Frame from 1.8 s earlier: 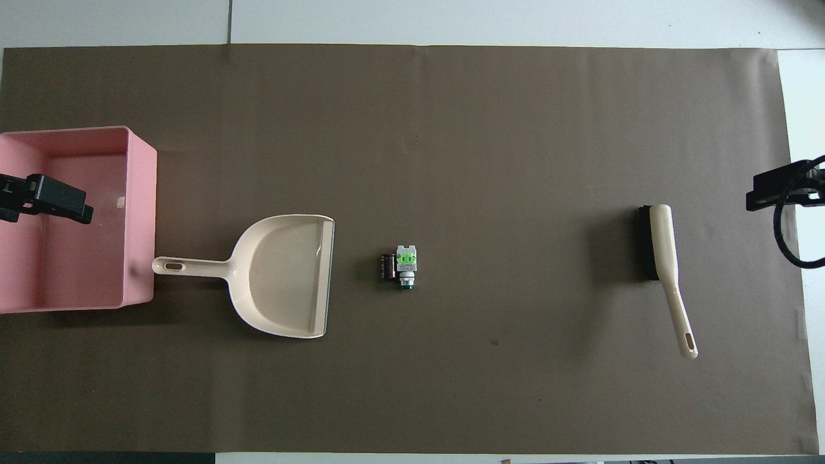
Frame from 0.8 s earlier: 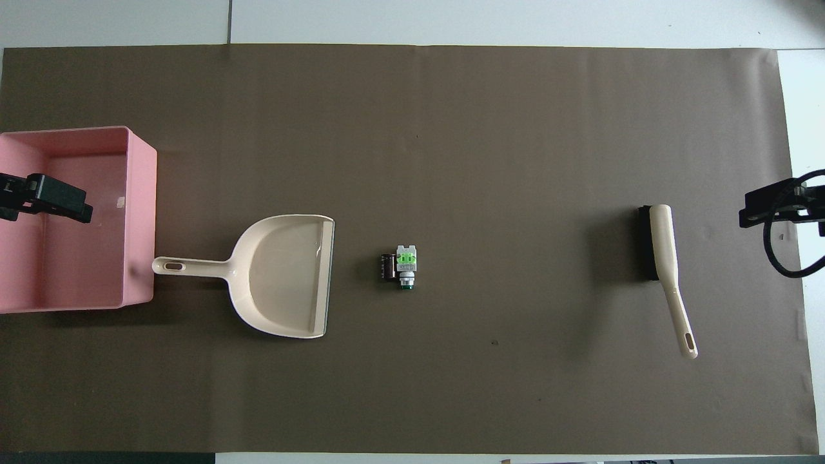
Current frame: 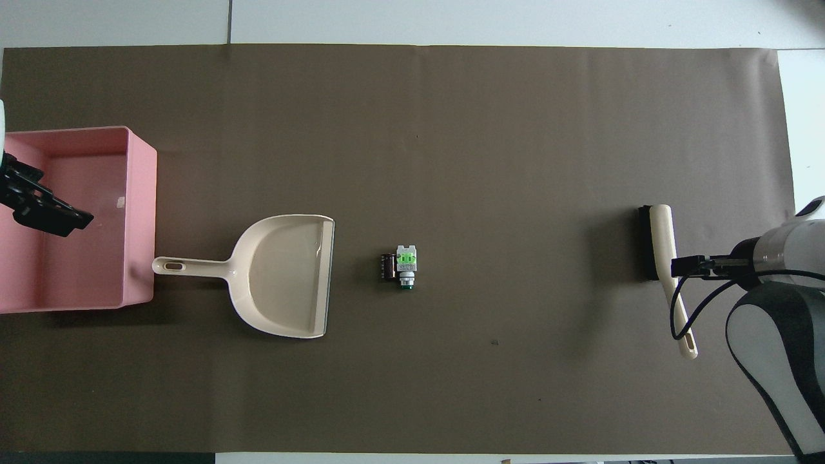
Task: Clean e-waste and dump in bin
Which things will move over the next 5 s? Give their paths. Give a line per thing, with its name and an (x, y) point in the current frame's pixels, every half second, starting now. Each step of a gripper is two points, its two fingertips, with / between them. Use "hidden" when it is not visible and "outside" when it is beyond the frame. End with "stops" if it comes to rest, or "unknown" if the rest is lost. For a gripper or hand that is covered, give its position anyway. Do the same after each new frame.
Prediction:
beige dustpan: (264, 275) (264, 275) (264, 275) (264, 275) (264, 275) (264, 275) (263, 271) (250, 262) (253, 256) (271, 253) (280, 251)
beige hand brush: (666, 273) (666, 273) (666, 273) (666, 273) (666, 272) (656, 265) (590, 271) (525, 287) (478, 301) (426, 303) (367, 306)
black cylindrical capacitor: (388, 267) (388, 267) (388, 267) (388, 267) (388, 267) (388, 267) (388, 267) (388, 267) (388, 267) (375, 267) (334, 269)
white and green push-button switch: (406, 266) (406, 266) (406, 266) (406, 266) (406, 266) (406, 266) (406, 266) (406, 266) (406, 266) (392, 266) (350, 273)
robot's left gripper: (78, 217)/(29, 178) (122, 239)/(108, 184) (169, 251)/(163, 202) (184, 267)/(184, 220) (188, 287)/(188, 242) (194, 289)/(193, 246) (196, 283)/(196, 255) (191, 270)/(190, 254) (180, 257)/(181, 240) (209, 255)/(210, 238) (217, 257)/(218, 240)
robot's right gripper: (732, 272)/(677, 269) (704, 289)/(655, 288) (697, 296)/(652, 296) (691, 296)/(655, 297) (680, 297)/(662, 297) (674, 289)/(661, 290) (593, 296)/(579, 294) (527, 321)/(513, 320) (495, 334)/(482, 335) (436, 324)/(424, 324) (375, 334)/(362, 334)

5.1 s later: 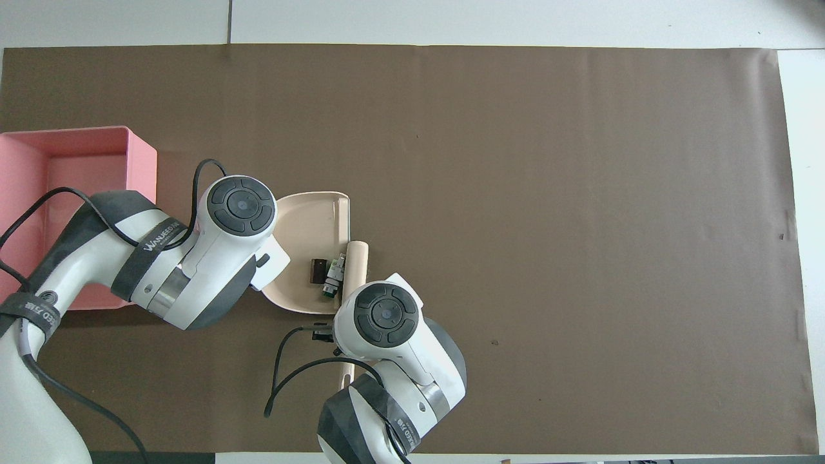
beige dustpan: (280, 251) (282, 250) (282, 250) (267, 238) (189, 207) (72, 195) (6, 197) stops
beige hand brush: (352, 309) (317, 308) (371, 304) (547, 263) (664, 251) (663, 257) (660, 261) stops
black cylindrical capacitor: (318, 271) (289, 265) (286, 264) (263, 254) (187, 228) (72, 223) hidden (0, 215) (68, 235) (95, 250) (95, 251)
white and green push-button switch: (335, 276) (304, 268) (303, 267) (290, 256) (215, 229) (102, 222) (18, 223) (12, 223) hidden hidden hidden
robot's left gripper: (217, 257)/(218, 240) (219, 253)/(219, 237) (218, 252)/(219, 236) (207, 241)/(209, 225) (121, 211)/(123, 193) outside outside outside outside outside outside
robot's right gripper: (357, 337)/(344, 336) (316, 335)/(302, 333) (370, 332)/(356, 330) (563, 289)/(548, 286) (682, 275)/(667, 275) (682, 281)/(668, 282) (672, 283)/(659, 284) (679, 284)/(651, 286) (708, 239)/(655, 243) (781, 206)/(715, 204) outside/(807, 205)

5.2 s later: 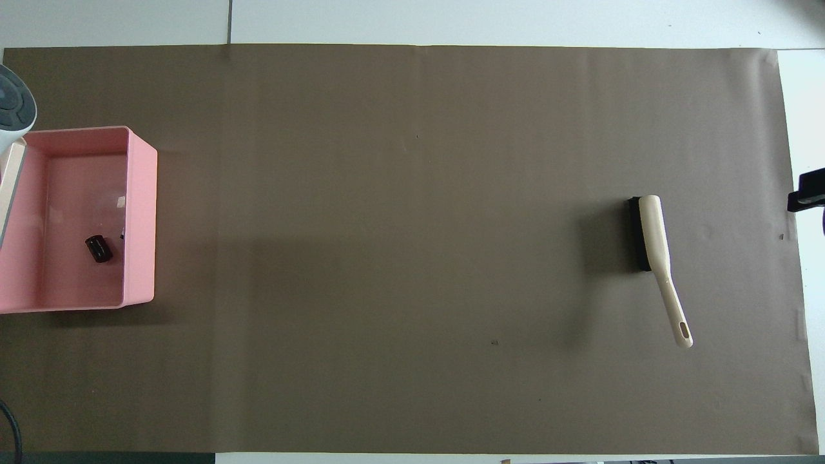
beige dustpan: (0, 196) (40, 202) (162, 226) (275, 252) (322, 268) (331, 272) stops
black cylindrical capacitor: (98, 249) (117, 244) hidden hidden (111, 240) (100, 247) hidden hidden (107, 245) (96, 250) (104, 245)
robot's left gripper: outside outside (64, 216)/(70, 197) (221, 253)/(224, 236) (258, 267)/(260, 250) (268, 273)/(270, 252) (241, 280)/(229, 234) (181, 264)/(143, 228) (77, 231)/(18, 210) (56, 209)/outside (53, 219)/outside
robot's right gripper: outside/(797, 201) outside/(780, 199) outside/(773, 204) outside/(767, 206) stops

